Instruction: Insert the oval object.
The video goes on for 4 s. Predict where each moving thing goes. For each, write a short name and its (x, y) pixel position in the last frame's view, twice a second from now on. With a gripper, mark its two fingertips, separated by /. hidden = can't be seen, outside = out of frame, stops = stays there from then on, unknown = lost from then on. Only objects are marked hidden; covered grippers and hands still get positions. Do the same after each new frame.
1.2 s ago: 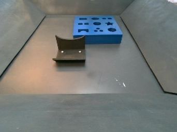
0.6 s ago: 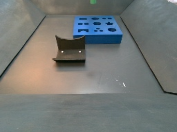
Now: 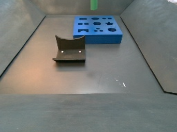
green oval peg: (94, 5) (95, 6) (95, 7) (96, 8) (96, 9) (96, 9) (95, 10) stops
robot gripper: outside outside outside outside outside outside (95, 2)/(95, 1) (95, 5)/(95, 4) (95, 7)/(95, 6)

